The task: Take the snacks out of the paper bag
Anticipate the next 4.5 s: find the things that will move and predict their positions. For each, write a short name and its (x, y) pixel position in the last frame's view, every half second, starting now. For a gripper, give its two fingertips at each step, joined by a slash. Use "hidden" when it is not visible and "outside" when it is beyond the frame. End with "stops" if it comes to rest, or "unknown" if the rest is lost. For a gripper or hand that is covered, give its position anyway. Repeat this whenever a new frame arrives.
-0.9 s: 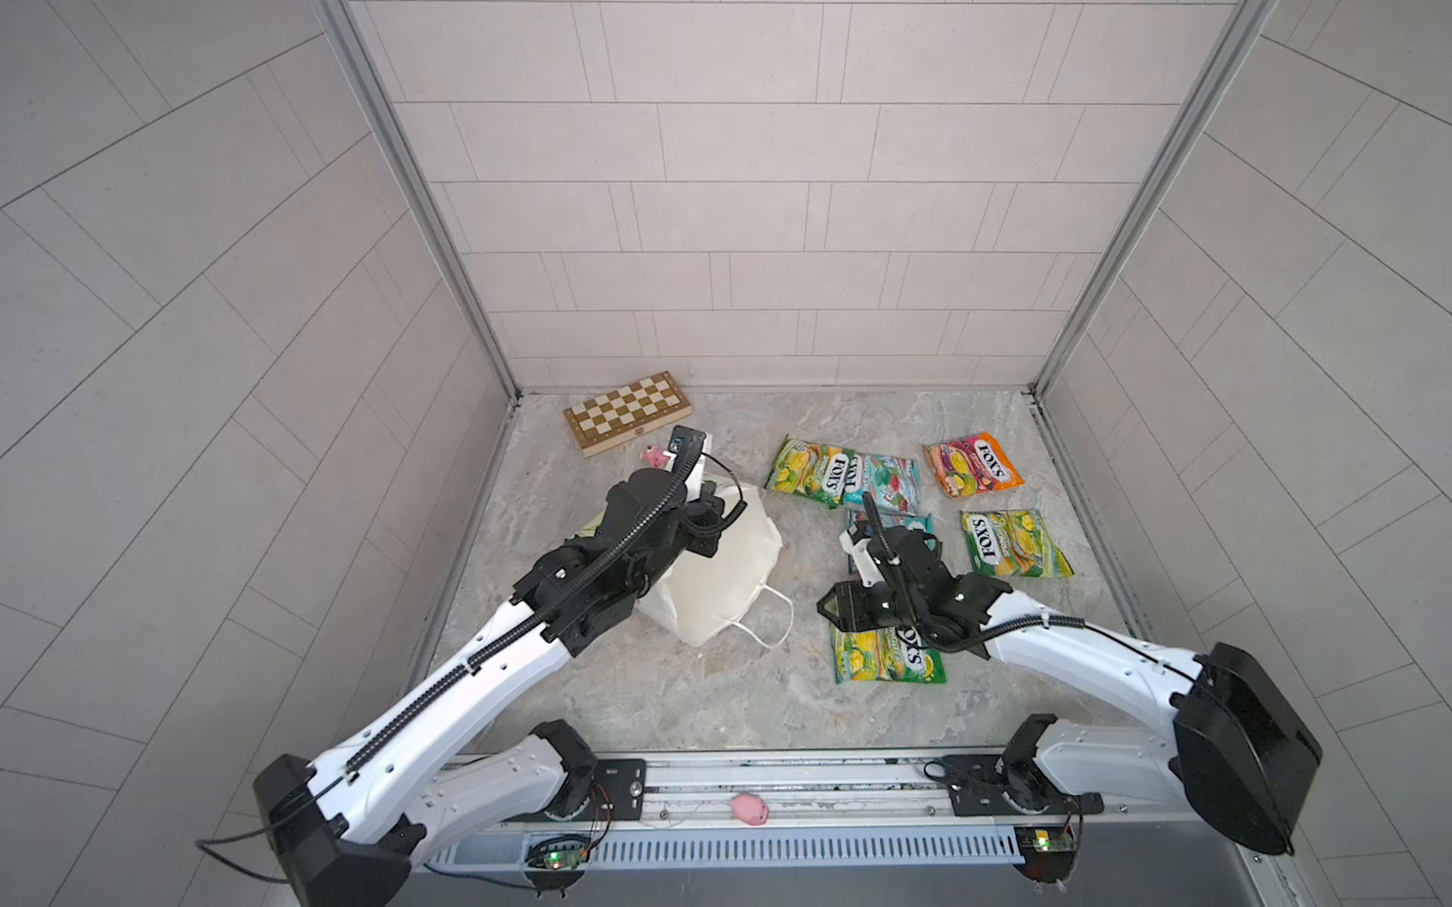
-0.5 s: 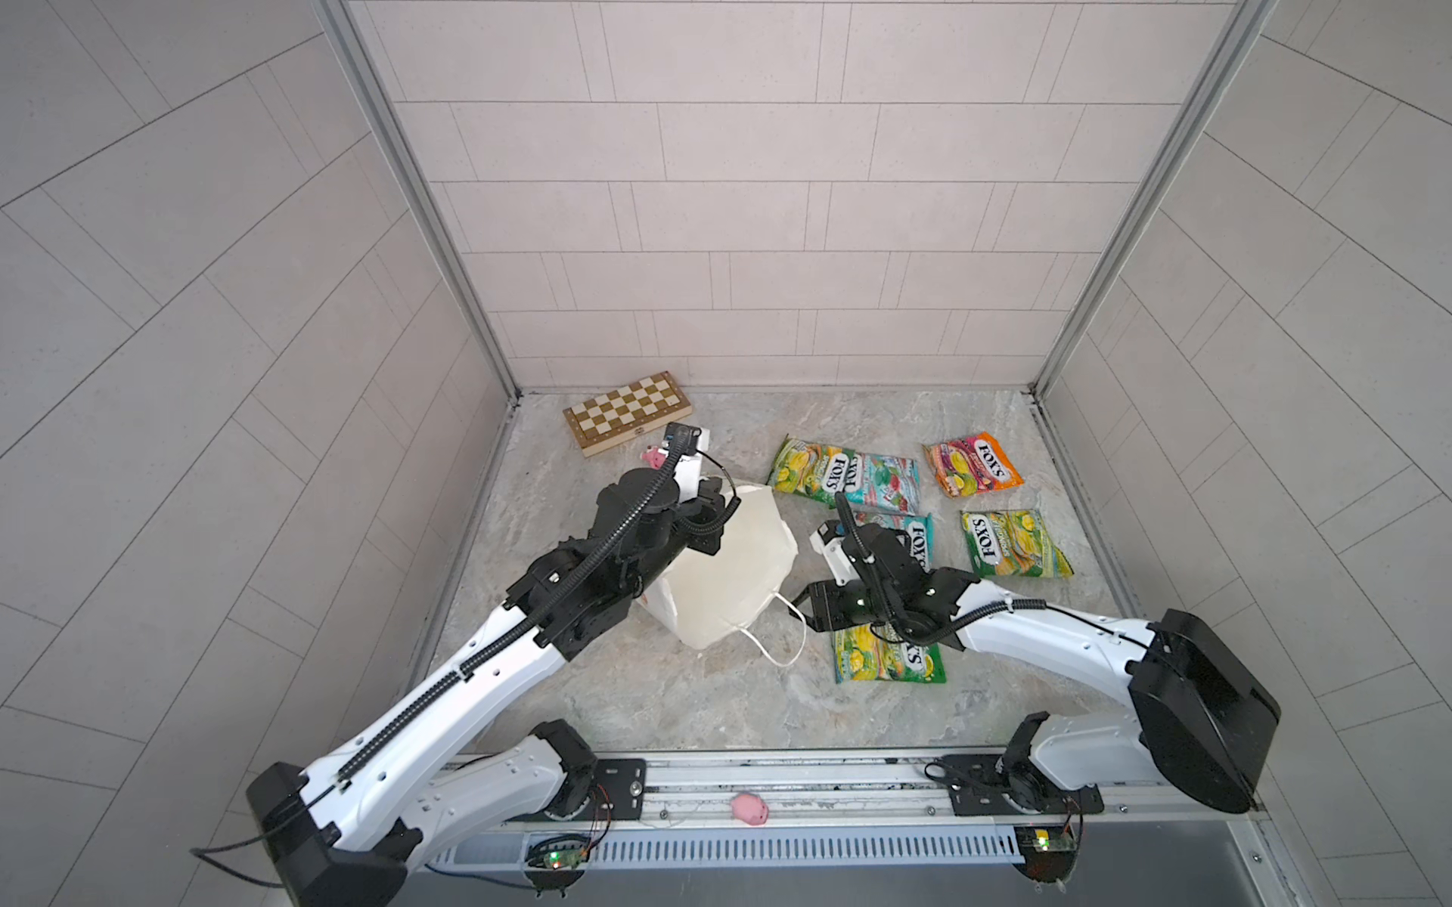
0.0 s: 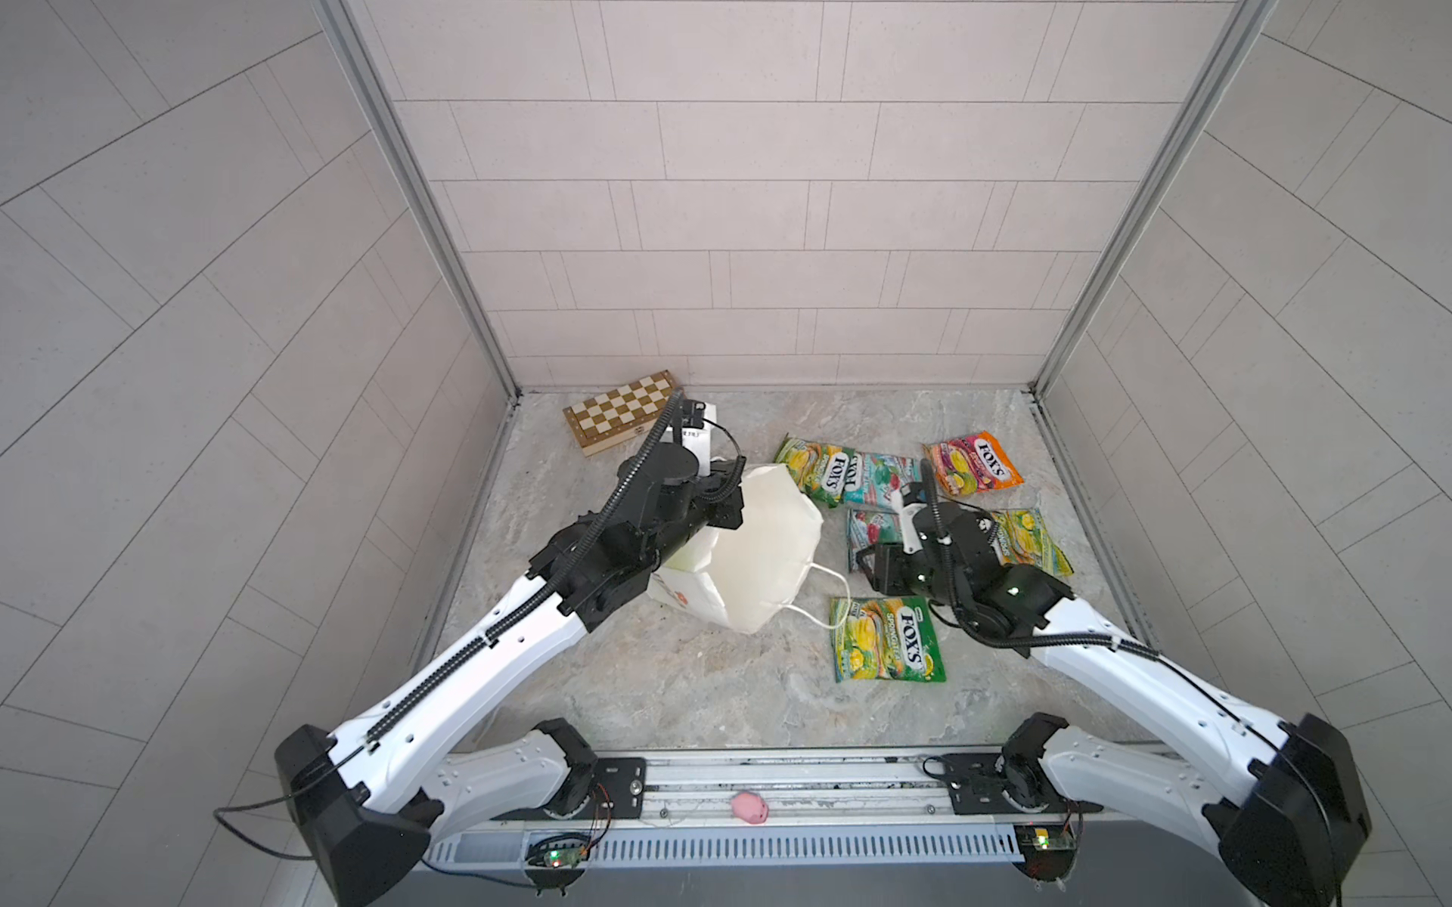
white paper bag: (735, 549) (796, 540) (780, 525) (765, 519) stops
left gripper: (742, 463)/(744, 472) (774, 451)/(776, 458) (732, 453)/(734, 460) (696, 441)/(706, 456) (665, 426)/(684, 448) (611, 437)/(640, 444) (539, 502)/(588, 492) (533, 519)/(599, 505) (538, 519)/(609, 503) (543, 519)/(618, 502)
right gripper: (858, 562)/(867, 549) (935, 567)/(944, 549) (935, 567)/(944, 549) (935, 567)/(944, 549) (948, 557)/(959, 539) (974, 536)/(1013, 526) (980, 527)/(1048, 535) (969, 522)/(1044, 531) (959, 518)/(1034, 526) (949, 514)/(1024, 521)

